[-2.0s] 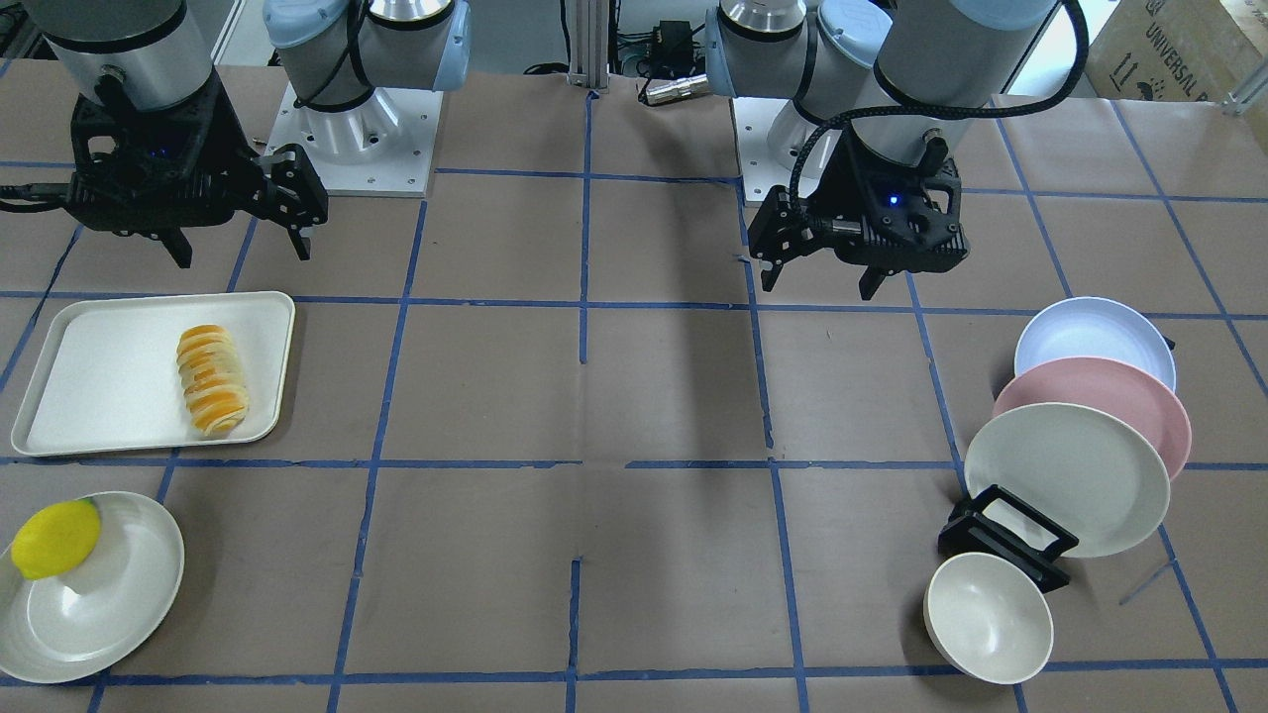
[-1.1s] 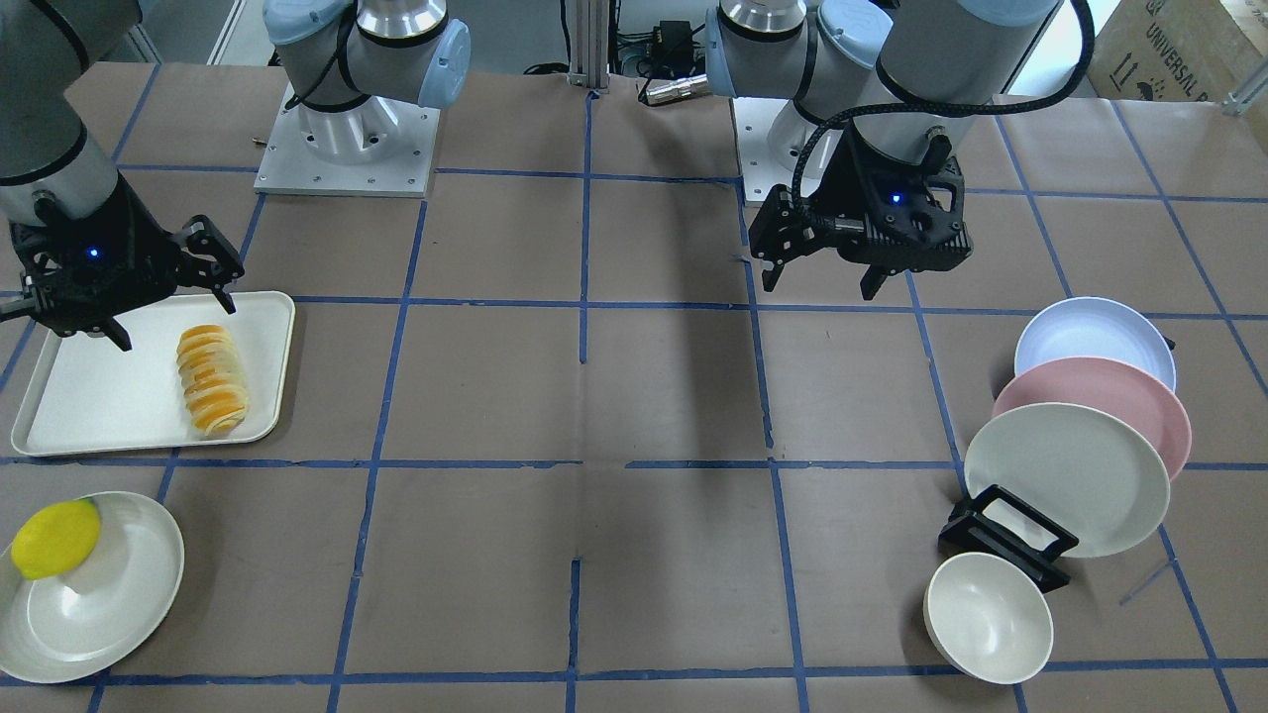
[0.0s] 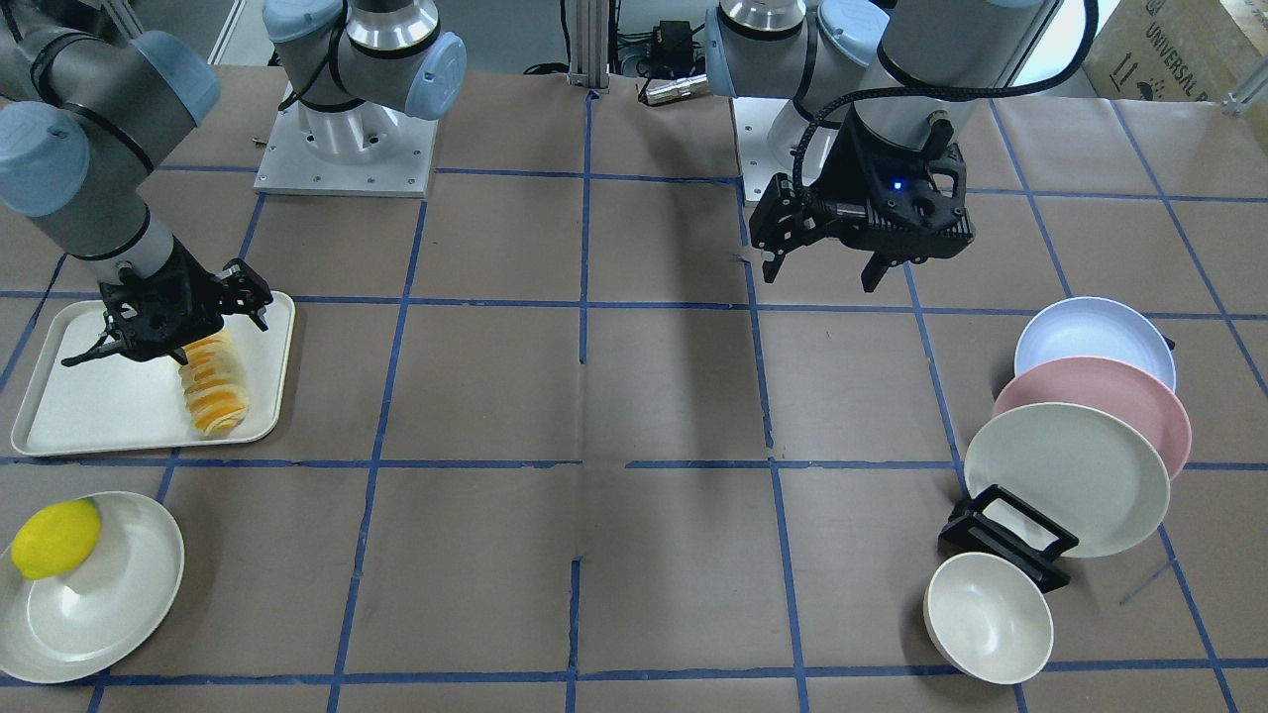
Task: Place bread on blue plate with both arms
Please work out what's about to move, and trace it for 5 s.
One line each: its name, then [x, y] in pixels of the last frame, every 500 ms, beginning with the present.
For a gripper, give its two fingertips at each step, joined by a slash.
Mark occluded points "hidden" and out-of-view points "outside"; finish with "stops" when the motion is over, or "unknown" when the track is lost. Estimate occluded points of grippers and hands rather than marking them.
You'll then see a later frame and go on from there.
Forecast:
orange striped bread roll: [212, 378] [212, 378] [212, 378] [218, 378] [232, 376] [182, 369] [133, 361] [164, 328] [227, 286] [266, 261] [272, 258]
light blue plate: [1094, 356] [1094, 356] [1094, 356] [1094, 356] [1094, 356] [1094, 356] [1094, 356] [1094, 356] [1094, 356] [1102, 340] [1121, 301]
robot's left gripper: [860, 287]/[771, 278] [865, 288]/[775, 278] [921, 297]/[832, 284] [956, 296]/[866, 278] [1051, 296]/[962, 273] [1207, 292]/[1127, 260] [1256, 328]/[1190, 292] [1208, 393]/[1156, 356] [1171, 427]/[1126, 391] [1152, 425]/[1128, 407] [1163, 420]/[1159, 417]
robot's right gripper: [263, 328]/[189, 359] [253, 344]/[180, 376] [244, 362]/[172, 394] [243, 371]/[174, 403] [263, 368]/[201, 397] [234, 381]/[216, 389] [149, 375]/[135, 379] [163, 358]/[148, 360] [238, 298]/[223, 299] [297, 278]/[282, 278] [300, 277]/[285, 276]

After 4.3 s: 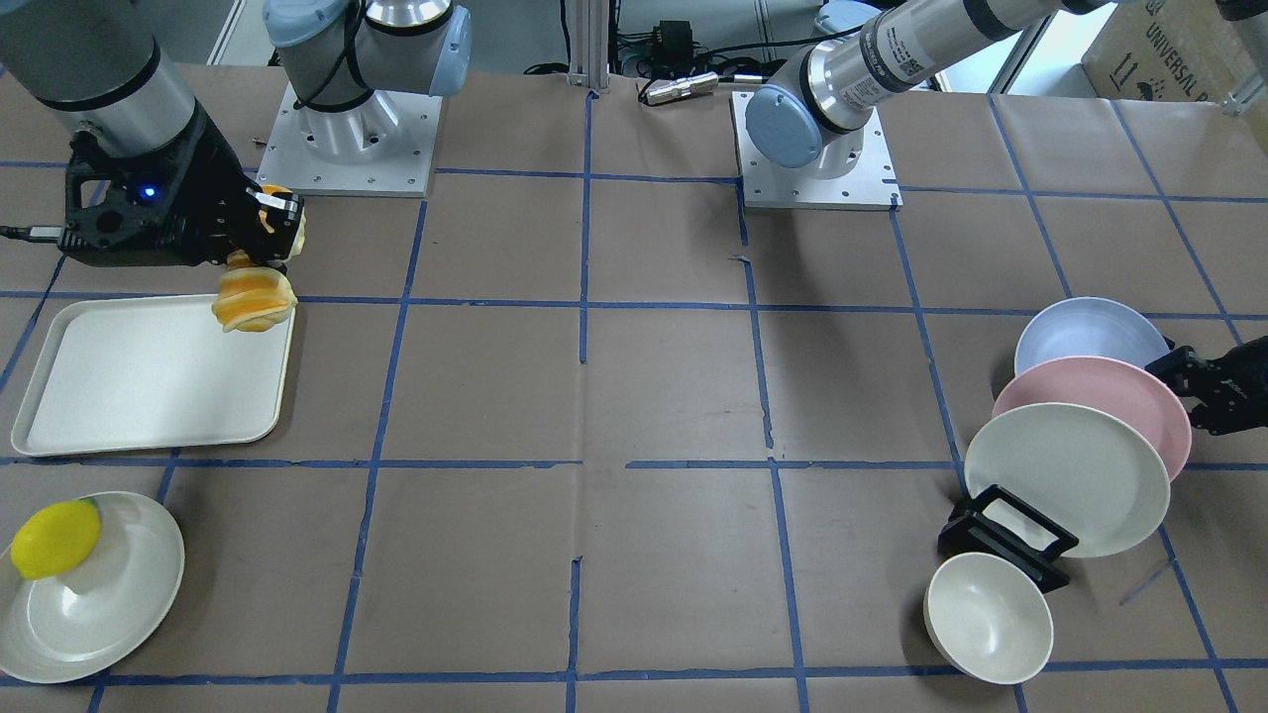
orange striped bread roll: [263, 261] [270, 259] [276, 257] [282, 256] [285, 257] [285, 256] [310, 299] [338, 349] [385, 385] [444, 410] [503, 436]
light blue plate: [1094, 356] [1113, 318] [1132, 279] [1132, 247] [1014, 257] [804, 332] [681, 378] [572, 420] [529, 443] [537, 451] [545, 459]
robot's left gripper: [1163, 429]/[1123, 398] [1151, 421]/[1144, 416] [1190, 391]/[1187, 389] [1222, 282]/[1218, 279] [1102, 306]/[1097, 304] [891, 374]/[887, 373] [736, 406]/[732, 405] [632, 428]/[626, 427] [639, 442]/[602, 438] [761, 436]/[688, 422] [921, 364]/[835, 351]
robot's right gripper: [280, 280]/[265, 281] [302, 277]/[287, 277] [300, 276]/[285, 276] [300, 277]/[285, 276] [303, 278]/[288, 277] [304, 276]/[289, 276] [309, 296]/[294, 296] [349, 369]/[335, 368] [386, 390]/[373, 390] [443, 388]/[430, 388] [506, 434]/[494, 434]

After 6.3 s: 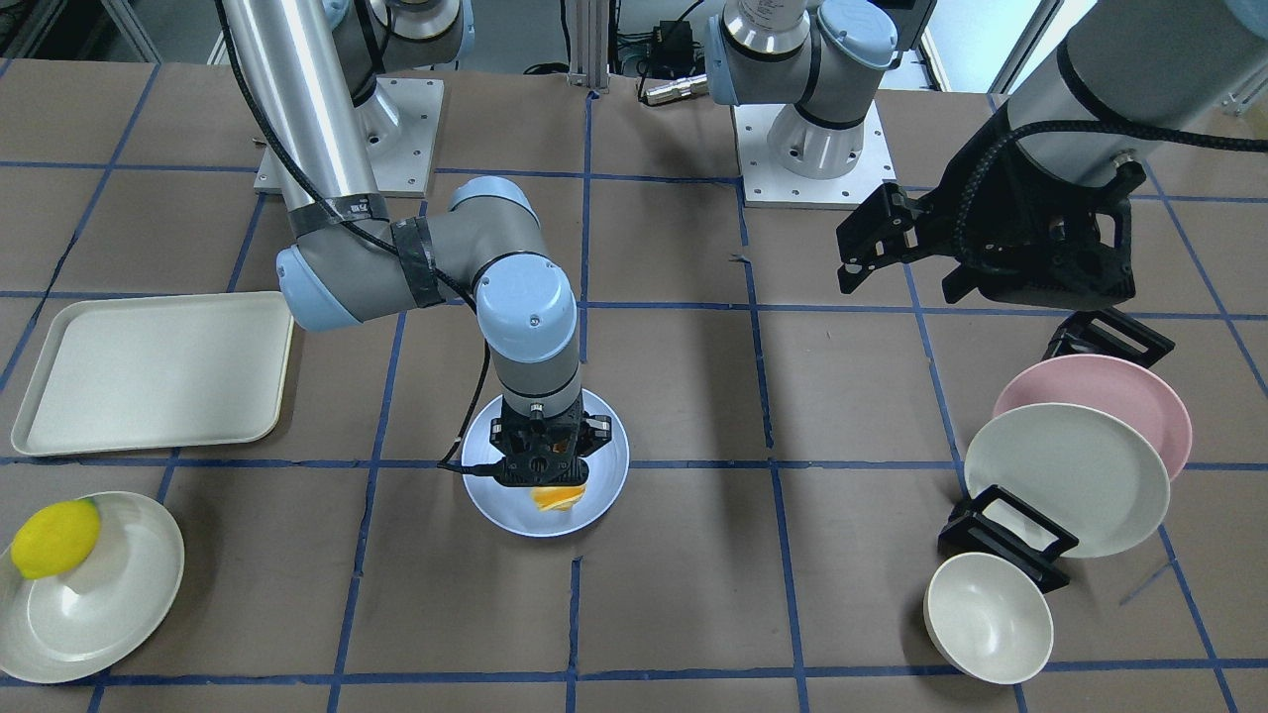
robot's left gripper: [941, 294]/[847, 284] [932, 305]/[839, 290] [927, 318]/[832, 301] [895, 334]/[799, 320] [886, 330]/[792, 317] [889, 336]/[796, 323] stops
robot's right gripper: [565, 462]/[553, 463] [581, 458]/[530, 459] [583, 452]/[510, 454] [515, 414]/[431, 417] [445, 352]/[344, 366] [330, 347]/[216, 363] [287, 266]/[171, 276] [291, 217]/[179, 227] [289, 214]/[178, 223] stops

